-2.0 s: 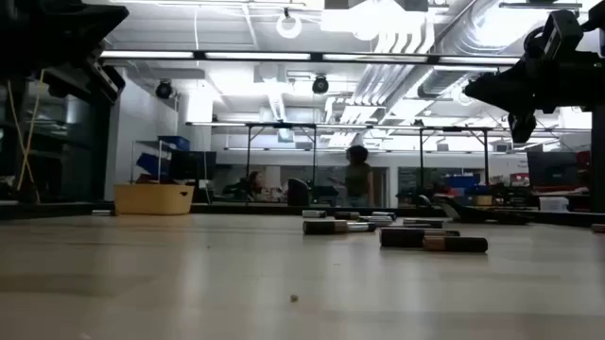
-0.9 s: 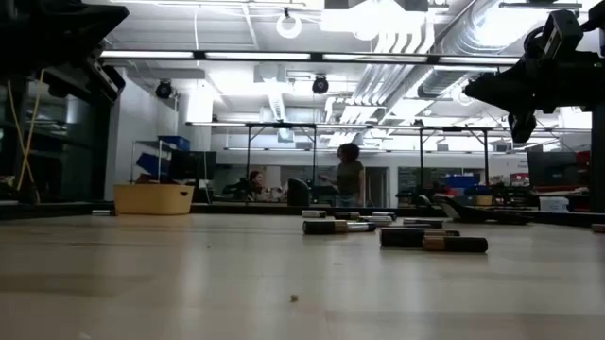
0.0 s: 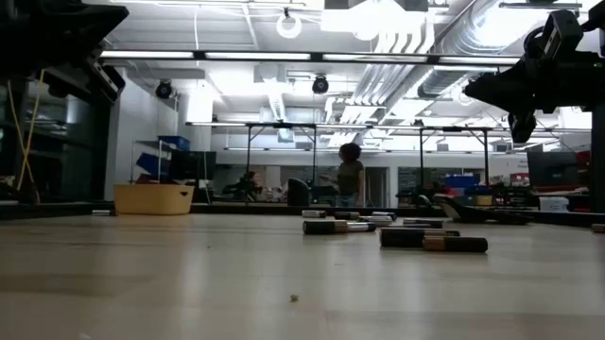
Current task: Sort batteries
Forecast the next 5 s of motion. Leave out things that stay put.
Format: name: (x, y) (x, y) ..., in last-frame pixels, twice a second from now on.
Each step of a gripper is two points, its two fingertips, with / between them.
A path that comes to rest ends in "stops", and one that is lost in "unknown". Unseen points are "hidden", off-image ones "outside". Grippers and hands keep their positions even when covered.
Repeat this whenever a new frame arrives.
yellow plastic bin: (154, 199) (154, 199) (154, 199) (154, 199) (154, 199) (154, 199) (154, 199) (154, 199) (182, 200) (218, 201) (246, 201)
robot's left gripper: (124, 13)/(124, 12) (124, 13)/(124, 13) (140, 13)/(140, 12) (189, 18)/(189, 18) (282, 2)/(282, 2) (186, 127)/(193, 125) (166, 174)/(173, 176) (177, 197)/(178, 197) (258, 184)/(258, 184) (210, 126)/(210, 126) (112, 151)/(114, 152)
robot's right gripper: (464, 93)/(464, 93) (464, 93)/(464, 93) (464, 93)/(464, 93) (464, 93)/(464, 93) (464, 71)/(464, 71) (433, 14)/(433, 14) (383, 14)/(383, 14) stops

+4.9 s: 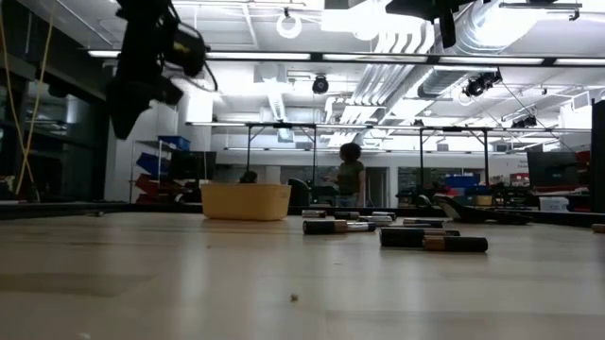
silver and black battery: (96, 213) (96, 213) (96, 213) (90, 213) (109, 195) (211, 149) hidden hidden hidden hidden hidden
robot's left gripper: (118, 140)/(119, 141) (105, 182)/(97, 189) (92, 209)/(78, 214) (87, 218)/(84, 219) (105, 198)/(105, 198) (214, 156)/(214, 156) (224, 161)/(229, 160) (78, 155)/(49, 144) (8, 200)/outside (3, 246)/outside (4, 252)/outside
robot's right gripper: (385, 10)/(385, 10) (385, 14)/(385, 14) (385, 17)/(385, 17) (385, 17)/(385, 17) (385, 17)/(385, 17) (385, 17)/(385, 17) (385, 17)/(385, 17) (386, 23)/(386, 23) (388, 30)/(388, 30) stops

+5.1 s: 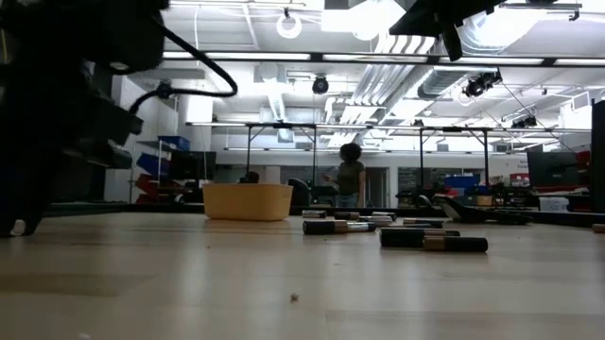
silver and black battery: (16, 228) (246, 147) hidden hidden hidden hidden hidden hidden hidden hidden hidden
silver and black battery: hidden hidden hidden hidden hidden hidden hidden hidden (3, 225) (19, 225) (157, 144)
robot's left gripper: (28, 241)/(20, 241) (259, 143)/(259, 143) (222, 161)/(232, 157) (62, 182)/(85, 187) outside outside outside outside outside/(1, 234) (21, 241)/(38, 241) (160, 151)/(161, 151)

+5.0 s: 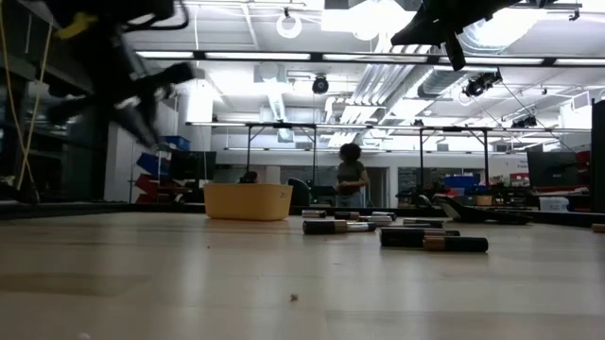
silver and black battery: (157, 144) (251, 145) hidden hidden hidden hidden hidden hidden hidden hidden hidden
robot's left gripper: (160, 151)/(161, 151) (255, 150)/(255, 149) (272, 162)/(277, 160) (308, 147)/(317, 143) (304, 199)/(312, 199) (313, 204)/(319, 205) (306, 214)/(311, 211) (305, 213)/(309, 212) (307, 213)/(310, 211) (310, 211)/(310, 211) (313, 200)/(313, 200)
robot's right gripper: (390, 43)/(390, 43) (389, 39)/(389, 39) (389, 39)/(389, 39) (389, 36)/(389, 36) (387, 32)/(387, 32) (387, 32)/(387, 32) (387, 32)/(387, 32) (387, 32)/(387, 32) (387, 32)/(387, 32) (386, 31)/(386, 31) (385, 27)/(385, 27)

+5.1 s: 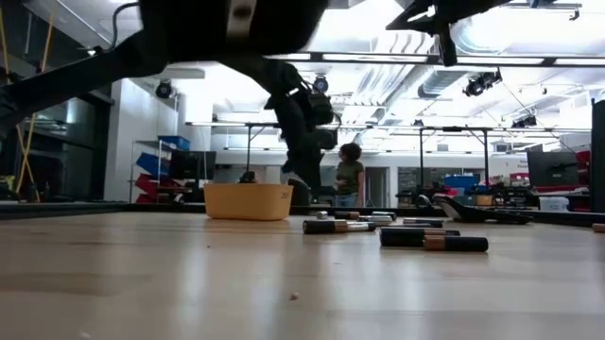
silver and black battery: (319, 214) (319, 214) (319, 214) (319, 214) (319, 214) (319, 214) (319, 214) (319, 214) (319, 214) (320, 214) (313, 201)
silver and black battery: (384, 216) (384, 216) (384, 216) (384, 216) (384, 216) (389, 216) (311, 151) (270, 154) hidden hidden hidden
robot's left gripper: (316, 192)/(316, 192) (294, 155)/(294, 155) (294, 135)/(294, 135) (241, 101)/(241, 101) (213, 70)/(213, 70) (217, 73)/(217, 73) (159, 163)/(159, 163) (173, 194)/(173, 194) (180, 194)/(180, 194) stops
robot's right gripper: (383, 30)/(383, 30) (360, 104)/(360, 104) (368, 148)/(368, 148) (376, 177)/(377, 177) (381, 212)/(392, 214) (391, 223)/(393, 223) (310, 151)/(311, 152) (267, 151)/(271, 155) (283, 147)/(295, 156) (316, 205)/(330, 210) (322, 215)/(331, 217)

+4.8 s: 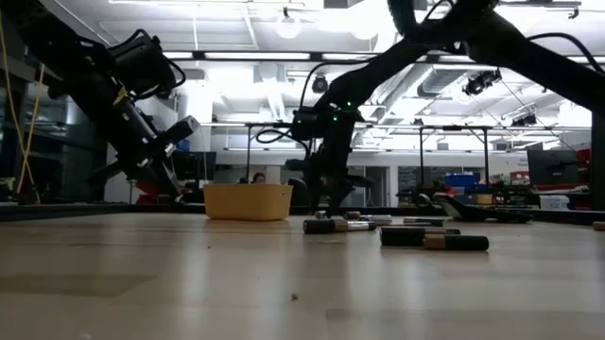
silver and black battery: (321, 214) (301, 181) (278, 157) hidden hidden hidden hidden hidden hidden hidden hidden
black and copper battery: (351, 215) (360, 216) (370, 217) (381, 216) (389, 216) (399, 216) (404, 216) stops
robot's right gripper: (316, 214)/(330, 217) (332, 212)/(334, 212) (272, 150)/(273, 151) (250, 144)/(261, 154) (313, 189)/(325, 194) (294, 200)/(305, 208) (303, 211)/(304, 211) (342, 212)/(342, 212) (357, 197)/(357, 197) (372, 196)/(372, 196) (370, 209)/(370, 209)

